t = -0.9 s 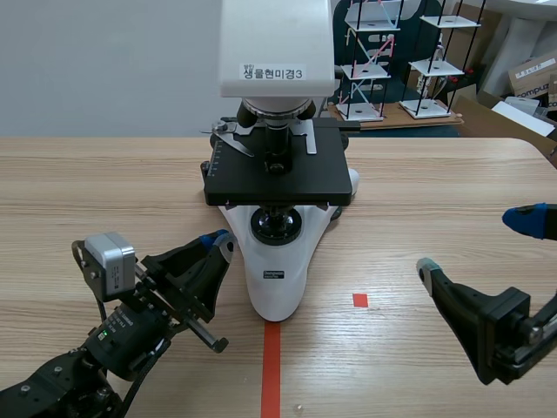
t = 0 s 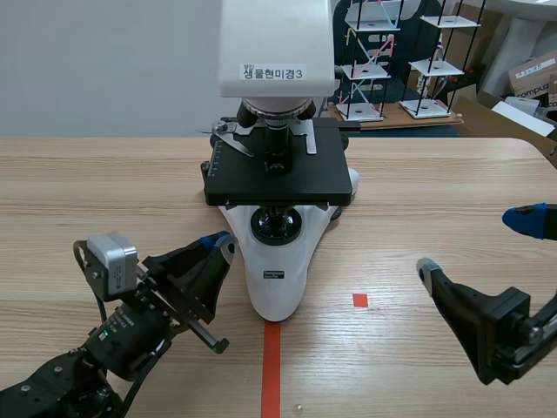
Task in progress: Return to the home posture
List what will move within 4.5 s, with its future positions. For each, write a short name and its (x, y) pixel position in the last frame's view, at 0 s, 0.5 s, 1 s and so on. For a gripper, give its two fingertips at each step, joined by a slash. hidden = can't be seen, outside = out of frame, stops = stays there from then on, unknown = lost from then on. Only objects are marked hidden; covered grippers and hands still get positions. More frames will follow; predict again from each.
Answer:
robot's left gripper: (234, 243)/(234, 243) (224, 265)/(224, 265) (179, 303)/(182, 305) (132, 274)/(166, 310) (73, 237)/(154, 301) (63, 208)/(152, 269) (64, 203)/(153, 264) stops

